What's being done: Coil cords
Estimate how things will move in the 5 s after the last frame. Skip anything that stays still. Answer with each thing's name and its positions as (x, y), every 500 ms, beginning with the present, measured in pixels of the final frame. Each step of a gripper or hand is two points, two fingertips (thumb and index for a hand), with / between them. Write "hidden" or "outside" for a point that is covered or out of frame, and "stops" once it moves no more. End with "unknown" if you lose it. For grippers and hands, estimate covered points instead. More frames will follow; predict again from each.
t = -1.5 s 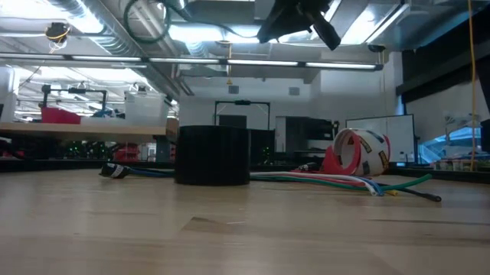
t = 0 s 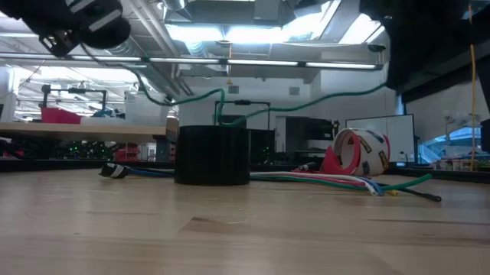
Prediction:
green cord: (228, 102) (240, 85) (252, 68) (271, 82) (286, 113) (273, 114) (299, 80) (323, 48) (326, 55) (318, 99) (282, 125)
robot's left gripper: (80, 27)/(80, 27) outside outside outside outside outside outside outside outside outside outside
robot's right gripper: (394, 91)/(394, 91) (397, 86)/(397, 86) (399, 86)/(399, 87) (433, 93)/(433, 93) (453, 91)/(454, 91) (412, 81)/(413, 81) (408, 77)/(408, 77) (405, 72)/(406, 72) (396, 78)/(397, 78) (401, 85)/(402, 85) (399, 93)/(408, 94)

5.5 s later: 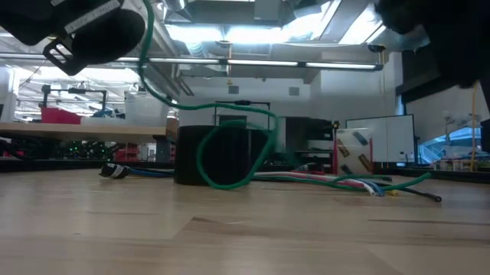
green cord: (239, 134) (237, 140) (237, 140) (241, 137) (245, 136) (247, 136) (247, 136) (247, 135) (247, 135) (248, 135) (283, 120)
human hand: outside outside outside outside outside outside (38, 104)/(43, 107) (37, 107)/(42, 111) (36, 111)/(41, 115) (38, 106)/(43, 111) (46, 84)/(50, 89)
robot's left gripper: (47, 25)/(47, 25) (41, 31)/(41, 31) (8, 56)/(8, 56) outside (109, 20)/(109, 20) (107, 19)/(107, 19) (115, 10)/(115, 10) (96, 8)/(94, 4) outside outside (75, 59)/(65, 48)
robot's right gripper: (446, 85)/(465, 92) outside/(270, 18) (191, 13)/(206, 47) outside/(192, 31) outside/(195, 34) (199, 19)/(214, 57) (192, 34)/(194, 39) (192, 36)/(193, 37) (184, 20)/(185, 21) (191, 29)/(191, 29) outside

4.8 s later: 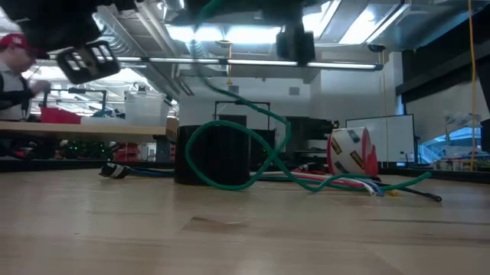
green cord: (254, 136) (325, 95) (421, 126) (402, 132) (398, 135) (398, 137) (397, 139) (394, 139) (391, 138) stops
human hand: (46, 84)/(50, 89) outside outside (72, 79)/(76, 77) (62, 88)/(66, 87) (49, 98)/(54, 100) (39, 107)/(44, 110) outside outside outside outside
robot's left gripper: (37, 46)/(22, 27) (133, 47)/(125, 38) (216, 35)/(215, 29) (232, 48)/(233, 43) (244, 41)/(245, 37) (284, 34)/(285, 28) (327, 25)/(334, 5) (354, 63)/(368, 55) (342, 84)/(357, 78) (357, 93)/(373, 88) (357, 96)/(369, 92)
robot's right gripper: (221, 4)/(221, 5) outside (327, 25)/(327, 25) (376, 26)/(376, 26) (381, 1)/(381, 1) (357, 20)/(357, 20) (346, 34)/(346, 34) (340, 26)/(340, 26) (341, 21)/(341, 21) (341, 18)/(341, 18) (342, 12)/(342, 12)

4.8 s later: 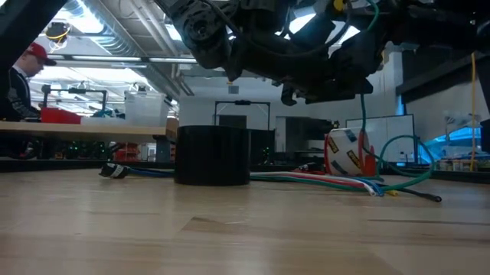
green cord: (389, 136) (394, 136) (400, 136) (367, 135) (352, 134) (351, 135) (350, 138) (348, 141) (342, 144) (343, 146) (347, 146)
robot's left gripper: (356, 95)/(371, 91) (363, 95)/(364, 94) (368, 92)/(369, 91) (339, 99)/(339, 99) (310, 97)/(310, 97) (311, 108)/(311, 108) (318, 80)/(318, 80) (322, 77)/(322, 77) (335, 53)/(335, 53) (346, 23)/(346, 22) (355, 16)/outside
robot's right gripper: (341, 15)/(341, 15) (342, 12)/(342, 12) (341, 14)/(341, 14) (345, 25)/(345, 25) (365, 63)/(364, 63) (387, 86)/(387, 86) (400, 100)/(400, 100) (383, 113)/(383, 113) (374, 111)/(374, 112) (371, 105)/(371, 106) (371, 105)/(371, 105)

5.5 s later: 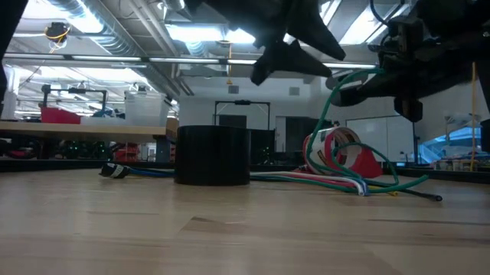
green cord: (348, 145) (348, 145) (348, 145) (346, 147) (338, 150) (341, 152) (345, 150) (351, 140) (352, 132) (351, 125) (344, 130)
robot's left gripper: (329, 74)/(340, 60) (342, 86)/(354, 75) (330, 102)/(339, 95) (318, 112)/(318, 112) (298, 134)/(298, 133) (297, 134)/(298, 134) (305, 122)/(305, 122) (324, 90)/(324, 90) (341, 69)/(341, 69) (358, 44)/(358, 43) (361, 40)/(361, 40)
robot's right gripper: (358, 95)/(358, 95) (358, 95)/(358, 95) (356, 93)/(356, 93) (358, 86)/(358, 87) (359, 76)/(359, 76) (380, 110)/(380, 110) (385, 114)/(385, 115) (391, 124)/(391, 124) (376, 115)/(376, 115) (342, 89)/(342, 90) (327, 76)/(328, 77)

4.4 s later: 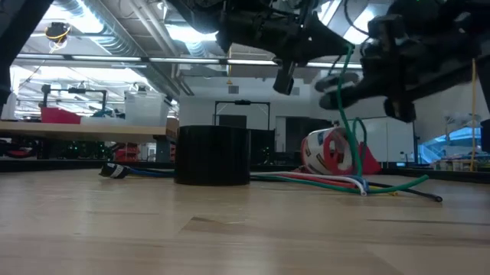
green cord: (352, 124) (346, 129) (339, 134) (334, 137) (331, 137) (331, 135) (330, 132) (327, 135) (325, 138) (326, 139) (330, 136)
robot's left gripper: (355, 46)/(355, 46) (361, 39)/(361, 39) (352, 58)/(352, 58) (329, 86)/(329, 86) (313, 105)/(316, 102) (299, 115)/(304, 110) (301, 113)/(303, 112) (292, 115)/(292, 115) (289, 115)/(290, 115) (297, 94)/(297, 94) (277, 104)/(277, 104)
robot's right gripper: (349, 98)/(349, 99) (328, 76)/(328, 76) (325, 74)/(325, 74) (326, 71)/(326, 71) (326, 65)/(326, 66) (328, 61)/(328, 61) (332, 48)/(332, 48) (343, 48)/(343, 48) (370, 74)/(370, 75) (364, 104)/(364, 104) (352, 105)/(352, 105)

